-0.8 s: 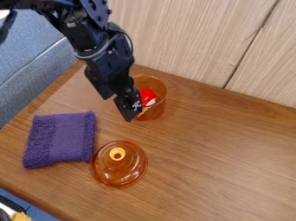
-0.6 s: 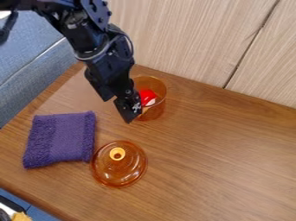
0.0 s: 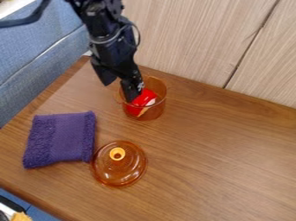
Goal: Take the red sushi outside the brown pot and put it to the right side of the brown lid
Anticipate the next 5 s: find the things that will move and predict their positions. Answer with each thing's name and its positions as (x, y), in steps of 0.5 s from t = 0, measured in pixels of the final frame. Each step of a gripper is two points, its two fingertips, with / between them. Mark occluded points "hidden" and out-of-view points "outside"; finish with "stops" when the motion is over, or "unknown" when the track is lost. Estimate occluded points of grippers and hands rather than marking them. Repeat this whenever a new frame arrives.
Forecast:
red and white sushi: (142, 102) (142, 102) (142, 102) (142, 102) (142, 97) (143, 90) (143, 84) (151, 129) (157, 167) (158, 177) (158, 177)
black robot gripper: (107, 84)/(129, 101) (120, 75)/(143, 90) (123, 84)/(146, 97) (127, 92)/(148, 104) (129, 89)/(149, 101) (131, 83)/(149, 94) (133, 77)/(149, 88) (142, 122)/(157, 137) (148, 159)/(163, 176) (147, 162)/(164, 185) (144, 156)/(165, 183)

